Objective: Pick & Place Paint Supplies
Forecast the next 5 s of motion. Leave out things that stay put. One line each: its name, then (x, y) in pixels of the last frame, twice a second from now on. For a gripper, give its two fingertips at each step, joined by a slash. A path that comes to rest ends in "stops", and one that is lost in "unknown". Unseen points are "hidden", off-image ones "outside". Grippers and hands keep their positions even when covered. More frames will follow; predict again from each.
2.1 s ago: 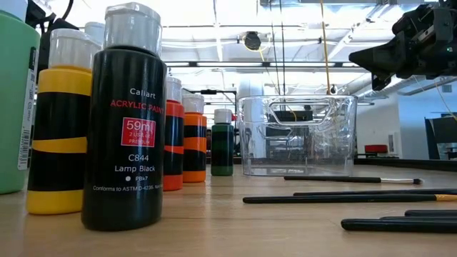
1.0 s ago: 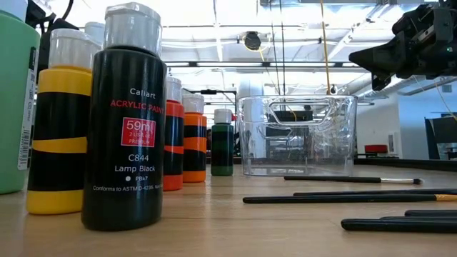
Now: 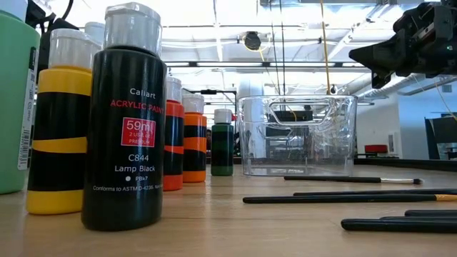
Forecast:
clear plastic bin: (298, 135) (298, 135) (298, 135) (298, 135) (298, 135) (298, 135) (298, 135) (299, 135) (300, 135) (316, 136) (316, 136)
robot's right gripper: (350, 58)/(350, 58) (350, 41)/(350, 41) (318, 46)/(317, 47) (250, 54)/(251, 57) (222, 79)/(220, 79) (208, 95)/(209, 95) (217, 103)/(220, 105) (219, 105)/(222, 107) (224, 108)/(226, 111) (215, 121)/(218, 122) (220, 120)/(221, 120)

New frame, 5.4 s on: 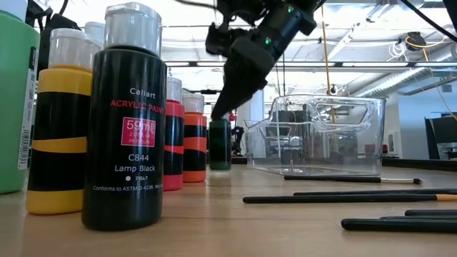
dark green paint bottle: (220, 138) (249, 93) (267, 95) (264, 125) (263, 142) (263, 143) (263, 144) (263, 144) (268, 145) (278, 147) (277, 147)
robot's right gripper: (217, 113)/(217, 114) (245, 30)/(246, 32) (268, 87)/(270, 88) (260, 118)/(263, 118) (257, 115)/(262, 115) (316, 54)/(303, 61) (361, 85)/(337, 87) (349, 118)/(337, 116) (323, 119)/(323, 119) (325, 126)/(324, 126) (325, 126)/(325, 126)

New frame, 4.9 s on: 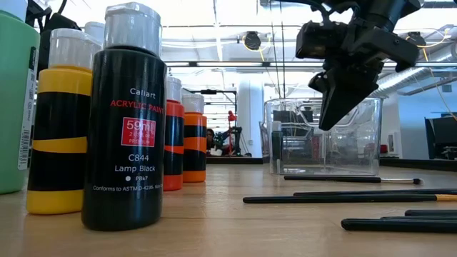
orange paint bottle: (193, 138) (193, 138) (193, 138) (193, 138) (192, 138) (190, 138) (187, 138) (194, 116) (232, 46) (278, 89) (295, 120)
robot's right gripper: (328, 127)/(328, 127) (313, 115)/(306, 116) (238, 29)/(233, 36) (191, 64)/(185, 68) (195, 85)/(191, 88) (195, 103)/(190, 105) (195, 107)/(189, 109) (191, 100)/(188, 100) (240, 3)/(240, 6) (288, 54)/(289, 54) (292, 94)/(295, 94)

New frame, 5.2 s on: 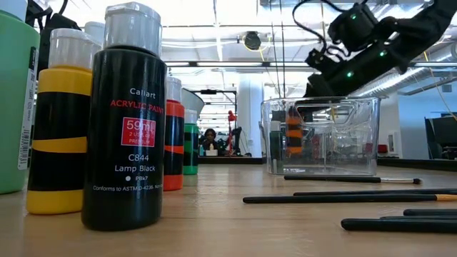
orange paint bottle: (293, 129) (293, 140) (293, 147) stops
bright green paint bottle: (189, 143) (189, 143) (189, 143) (189, 143) (189, 143) (189, 143) (189, 143) (189, 143) (200, 102) (261, 64) (299, 77)
robot's right gripper: (289, 100)/(292, 100) (288, 115)/(291, 114) (280, 93)/(285, 92) (245, 19)/(245, 26) (192, 76)/(192, 78) (181, 98)/(185, 100) (188, 111)/(192, 111) (190, 112)/(192, 112) (192, 97)/(193, 97) (265, 5)/(263, 9) (315, 62)/(316, 63)

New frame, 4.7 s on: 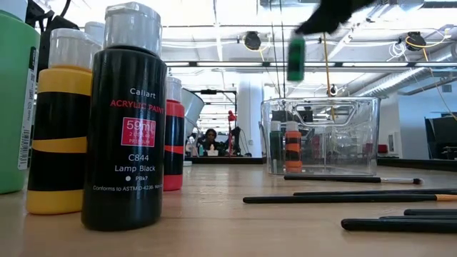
bright green paint bottle: (296, 56) (300, 91) (305, 126) (308, 146) stops
robot's right gripper: (292, 19)/(291, 22) (313, 79)/(314, 79) (305, 110)/(307, 109) (302, 111)/(304, 110) (304, 112)/(307, 110) (302, 111)/(305, 110) (296, 113)/(300, 112) (290, 103)/(295, 102) (290, 58)/(294, 60) (289, 21)/(279, 33) (213, 61)/(207, 69)

